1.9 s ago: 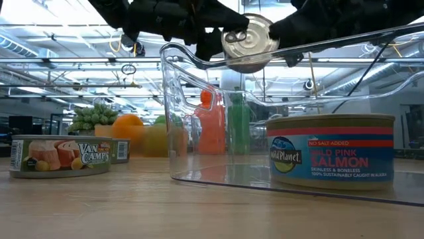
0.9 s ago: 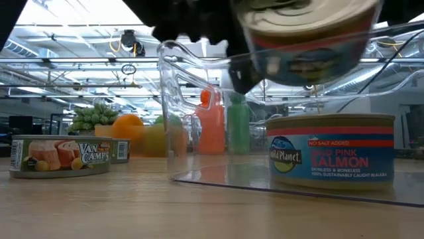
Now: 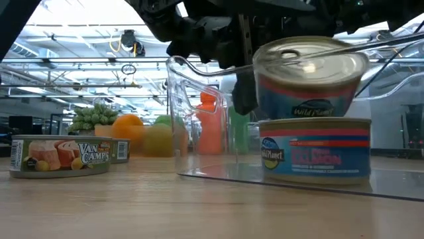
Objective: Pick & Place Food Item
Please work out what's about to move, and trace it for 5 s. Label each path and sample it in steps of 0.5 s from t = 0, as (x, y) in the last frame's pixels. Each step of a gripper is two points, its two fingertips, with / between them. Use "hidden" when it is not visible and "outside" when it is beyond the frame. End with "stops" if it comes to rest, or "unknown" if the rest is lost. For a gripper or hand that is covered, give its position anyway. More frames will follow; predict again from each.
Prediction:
blue salmon can: (309, 82) (299, 92) (291, 104) (288, 105) stops
blue salmon can: (315, 151) (304, 150) (295, 149) (290, 149) stops
green tuna can: (108, 151) (108, 151) (108, 151) (108, 151) (108, 151) (108, 151) (108, 151) (107, 151) (115, 152) (129, 152) (115, 141)
clear plastic bin: (328, 121) (326, 121) (322, 120) stops
robot's left gripper: (300, 86)/(300, 15) (294, 86)/(295, 41) (296, 82)/(296, 41) (245, 30)/outside (137, 116)/(151, 95) (70, 134)/(91, 130) (53, 142)/(75, 143) (19, 148)/(46, 154) (87, 147)/(109, 138) (83, 148)/(104, 142) (45, 150)/(69, 152)
robot's right gripper: (276, 27)/(273, 38) (277, 29)/(273, 40) (277, 29)/(273, 41) (279, 34)/(275, 45) stops

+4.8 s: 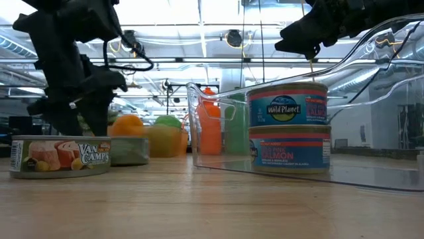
green tuna can: (124, 151) (103, 132) (89, 134) (90, 134) (93, 135) (91, 135) (90, 135) (94, 135) (98, 135) (98, 135) (105, 131)
robot's left gripper: (71, 149)/(93, 146) (43, 147)/(66, 151) (25, 131)/(51, 136) (69, 108)/(99, 99) (74, 129)/(104, 127) (71, 134)/(101, 135) (86, 127)/(114, 126) (90, 125)/(116, 125) (122, 100)/(117, 105) (102, 118)/(93, 126) (96, 130)/(85, 134)
robot's right gripper: (279, 35)/(275, 46) (279, 35)/(275, 46) (279, 35)/(275, 46) (279, 35)/(275, 46) (279, 34)/(275, 45) (279, 34)/(275, 45) (279, 34)/(275, 45) (282, 42)/(278, 52) (284, 48)/(280, 59) (280, 40)/(277, 52) (281, 41)/(277, 52)

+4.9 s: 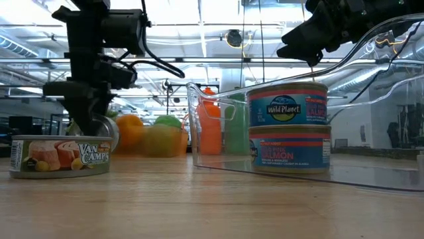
green tuna can: (97, 135) (148, 104) (221, 35) (232, 37) (238, 46) (269, 57) (286, 58) (285, 64) (287, 68) (288, 67) (282, 68)
robot's left gripper: (98, 128)/(85, 134) (153, 97)/(152, 97) (221, 42)/(223, 38) (228, 43)/(229, 38) (227, 46)/(230, 35) (188, 43)/(197, 37) (192, 62)/(201, 60) stops
robot's right gripper: (281, 41)/(277, 52) (281, 41)/(277, 52) (263, 43)/(260, 52) (245, 34)/(243, 48) (244, 38)/(243, 45) (268, 36)/(264, 53) (291, 45)/(286, 68) (299, 51)/(289, 89) (295, 35)/(283, 78) outside/(305, 19) (349, 49)/(349, 49)

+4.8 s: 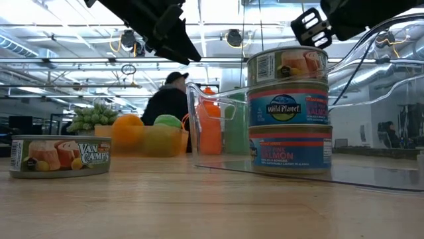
blue salmon can: (288, 104) (275, 105) (262, 106) (242, 110) (224, 113) stops
blue salmon can: (290, 149) (277, 149) (264, 149) (244, 149) (224, 148) stops
green tuna can: (288, 67) (274, 68) (261, 70) (242, 77) (224, 84) stops
green tuna can: (60, 157) (60, 157) (60, 157) (60, 157) (60, 157) (60, 157) (60, 157) (58, 157) (60, 157) (66, 158) (73, 158)
clear plastic bin: (319, 119) (306, 120) (292, 121) (281, 121) stops
robot's left gripper: (191, 64)/(201, 60) (190, 64)/(201, 59) (190, 64)/(201, 59) (190, 64)/(201, 59) (191, 65)/(201, 59) (115, 98)/(120, 85) (65, 131)/(78, 128) (58, 138)/(70, 136) (55, 138)/(67, 138) (48, 133)/(63, 142) (54, 151)/(66, 155)
robot's right gripper: (336, 21)/(333, 22) (344, 97)/(344, 97) (300, 122)/(300, 122) (292, 85)/(292, 85) (256, 94)/(256, 94) (283, 18)/(282, 19) outside/(271, 3) outside/(275, 19) (296, 3)/(277, 25) stops

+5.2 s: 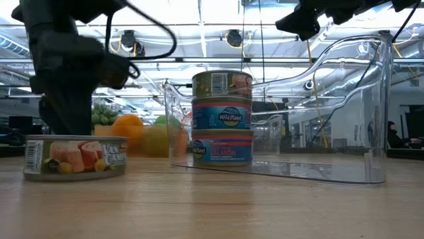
green tuna can: (76, 158) (79, 145) (85, 134) (99, 135) (104, 135) (106, 136) (109, 136) (111, 137) (125, 105) (167, 45) (217, 11)
robot's left gripper: (73, 154)/(80, 144) (68, 154)/(68, 149) (51, 162)/(51, 163) (73, 105)/(78, 99) (86, 123)/(115, 99) (83, 149)/(118, 136) (110, 130)/(140, 119) (103, 135)/(131, 128) (117, 125)/(127, 122) (175, 14)/(179, 2) (223, 3)/outside
robot's right gripper: (296, 5)/(277, 26) (297, 6)/(278, 27) (297, 6)/(278, 27) (298, 8)/(278, 29) (298, 8)/(278, 28) (297, 7)/(278, 28) (297, 6)/(278, 27) (297, 6)/(278, 27) (296, 7)/(278, 28) (287, 11)/(274, 31) (286, 8)/(275, 31)

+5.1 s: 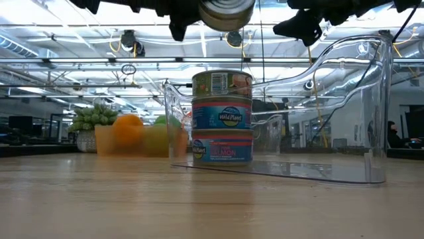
blue salmon can: (222, 114) (222, 114) (222, 114) (222, 114) (222, 114) (221, 114) (217, 113) (212, 112) (207, 110) stops
blue salmon can: (223, 147) (223, 147) (223, 147) (223, 147) (223, 147) (222, 147) (218, 148) (213, 148) (207, 149) stops
green tuna can: (222, 84) (222, 84) (222, 84) (222, 84) (222, 84) (221, 84) (217, 83) (213, 80) (208, 77) stops
green tuna can: (227, 5) (229, 8) (227, 17) (226, 20) (263, 37) (296, 80) (288, 121) (287, 134) (285, 147) (284, 155) (284, 155)
robot's left gripper: (227, 5)/outside (228, 9)/outside (226, 21)/(227, 8) (226, 23)/(226, 10) (209, 5)/outside (205, 4)/outside (204, 6)/outside (198, 3)/outside (121, 29)/(111, 14) (116, 54)/(102, 38) (114, 70)/(99, 54)
robot's right gripper: (286, 8)/(274, 31) (275, 13)/(265, 34) outside/(237, 20) (233, 6)/(228, 23) (267, 1)/(258, 12) (317, 77)/(297, 70) (302, 90)/(276, 75) (290, 22)/(282, 22) outside/(330, 2) (334, 40)/(332, 43) (322, 58)/(320, 62)

